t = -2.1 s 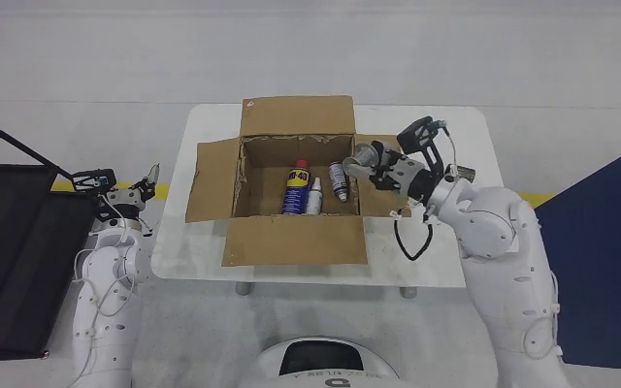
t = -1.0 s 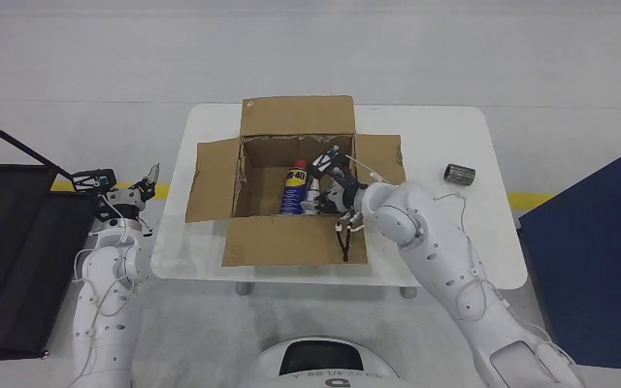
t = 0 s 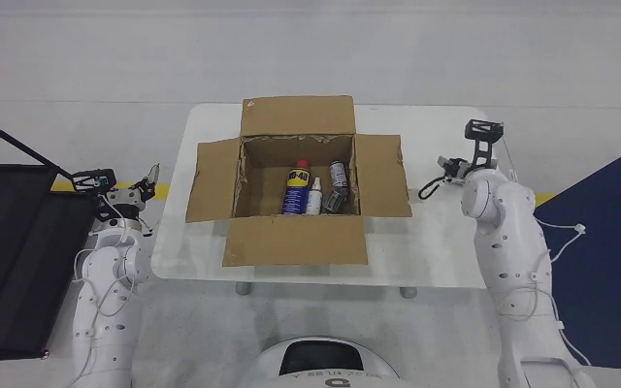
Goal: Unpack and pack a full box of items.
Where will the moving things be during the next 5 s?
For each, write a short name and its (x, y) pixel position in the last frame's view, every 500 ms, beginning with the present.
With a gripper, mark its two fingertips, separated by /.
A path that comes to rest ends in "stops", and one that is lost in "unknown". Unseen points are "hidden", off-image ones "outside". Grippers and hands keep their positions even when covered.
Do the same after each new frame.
dark metal cylinder: (460, 175) hidden hidden hidden hidden (349, 166) (345, 168) (291, 181) (270, 185) stops
robot's right gripper: (438, 157)/(494, 166) (440, 163)/(490, 174) (443, 167)/(475, 173) (445, 155)/(472, 161) (419, 138)/(443, 138) (339, 166)/(361, 149) (331, 170)/(352, 152) (274, 185)/(292, 164) (258, 185)/(274, 164) (257, 197)/(281, 165) (250, 166)/(281, 126)

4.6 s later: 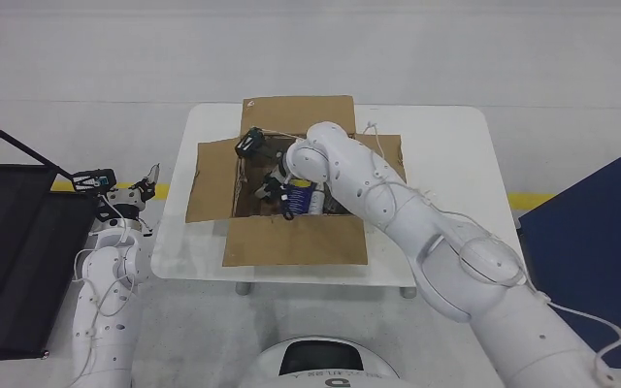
robot's left gripper: (99, 174)/(160, 167) (99, 174)/(160, 167) (99, 174)/(160, 167) (99, 174)/(160, 167) (99, 174)/(160, 167) (101, 176)/(165, 177) (141, 182)/(194, 199) (146, 169)/(200, 184) (176, 151)/(235, 181) (203, 157)/(257, 186) (191, 152)/(250, 178)
robot's right gripper: (256, 196)/(283, 159) (264, 161)/(295, 121) (377, 143)/(400, 129) (376, 153)/(396, 155) (404, 130)/(383, 137) (313, 139)/(324, 147) (309, 143)/(324, 154) (318, 141)/(330, 146) (355, 141)/(354, 142) (376, 163)/(370, 155) (384, 132)/(381, 139)

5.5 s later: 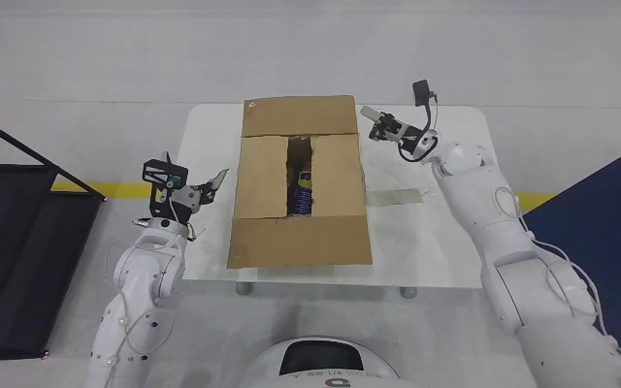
robot's left gripper: (165, 156)/(228, 173) (136, 177)/(196, 188) (144, 177)/(202, 190) (153, 184)/(209, 198) (155, 185)/(212, 198) (156, 187)/(213, 200) (165, 215)/(212, 253) (198, 194)/(241, 237) (184, 162)/(238, 186) (197, 154)/(249, 173) (191, 151)/(243, 170)
robot's right gripper: (362, 108)/(371, 126) (346, 100)/(352, 116) (354, 92)/(357, 110) (342, 96)/(352, 115) (356, 89)/(345, 107) (345, 122)/(348, 137) (344, 126)/(349, 138) (344, 126)/(349, 138) (344, 126)/(349, 138) (343, 126)/(349, 138) (360, 138)/(369, 152)

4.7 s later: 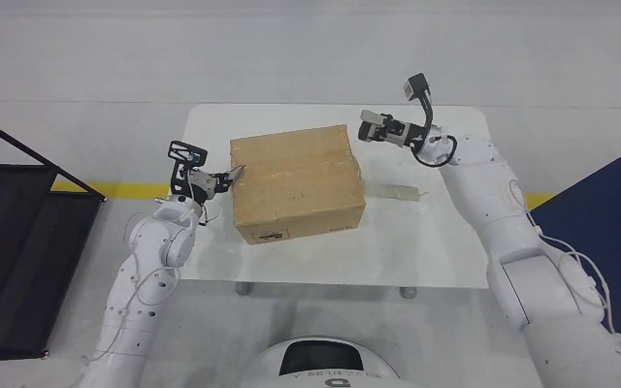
cardboard box: (297, 184) (297, 184) (290, 187) (278, 192) stops
clear tape strip: (389, 192) (389, 192) (385, 195) (376, 202) (374, 208) (373, 208) (371, 208) (370, 202) (371, 172) (372, 163) (358, 157)
robot's left gripper: (191, 151)/(244, 169) (191, 148)/(243, 167) (179, 131)/(233, 151) (176, 124)/(232, 145) (189, 148)/(241, 174) stops
robot's right gripper: (360, 113)/(358, 126) (351, 156)/(359, 170) (345, 187)/(351, 198) (347, 181)/(350, 191) (370, 152)/(374, 164) (357, 170)/(377, 162) (351, 193)/(375, 172) (337, 219)/(370, 188) (345, 181)/(388, 171) (358, 180)/(403, 172) (335, 173)/(387, 163)

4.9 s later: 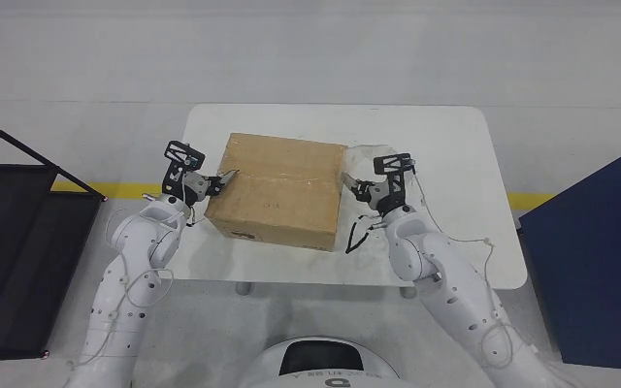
cardboard box: (277, 191) (277, 191) (278, 191) (286, 191) (297, 193) (308, 194) stops
clear tape strip: (367, 153) (324, 171) (319, 180) (324, 182) (332, 187) (340, 193) (335, 198) (331, 193) (332, 185) (333, 179) (326, 189)
robot's left gripper: (186, 147)/(238, 173) (156, 142)/(214, 159) (160, 160)/(212, 180) (190, 159)/(238, 186) (212, 157)/(259, 189) (200, 159)/(247, 188) (195, 161)/(244, 188) (194, 162)/(243, 189) (190, 160)/(239, 186) (184, 157)/(235, 183) (171, 159)/(223, 182)
robot's right gripper: (340, 174)/(391, 165) (323, 179)/(378, 166) (317, 178)/(373, 166) (323, 177)/(380, 169) (323, 176)/(380, 169) (343, 187)/(400, 181) (320, 200)/(377, 184) (318, 190)/(375, 177) (299, 179)/(358, 165) (259, 156)/(325, 138) (298, 192)/(357, 165)

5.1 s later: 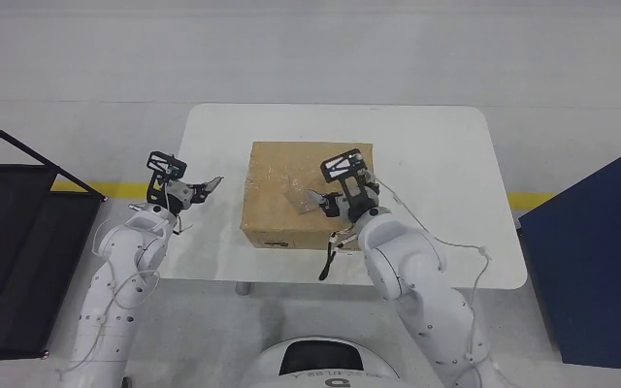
clear tape strip: (325, 191) (325, 190) (343, 185) (354, 170) (354, 153) (352, 152) (348, 155) (349, 159) (355, 160) (363, 154) (362, 155)
robot's right gripper: (307, 193)/(366, 168) (322, 175)/(380, 160) (328, 179)/(386, 165) (343, 159)/(405, 157) (346, 136)/(408, 144) (320, 130)/(388, 137) (269, 142)/(337, 135) (260, 155)/(328, 141) (323, 161)/(383, 153) (344, 151)/(403, 151) (323, 116)/(383, 126)

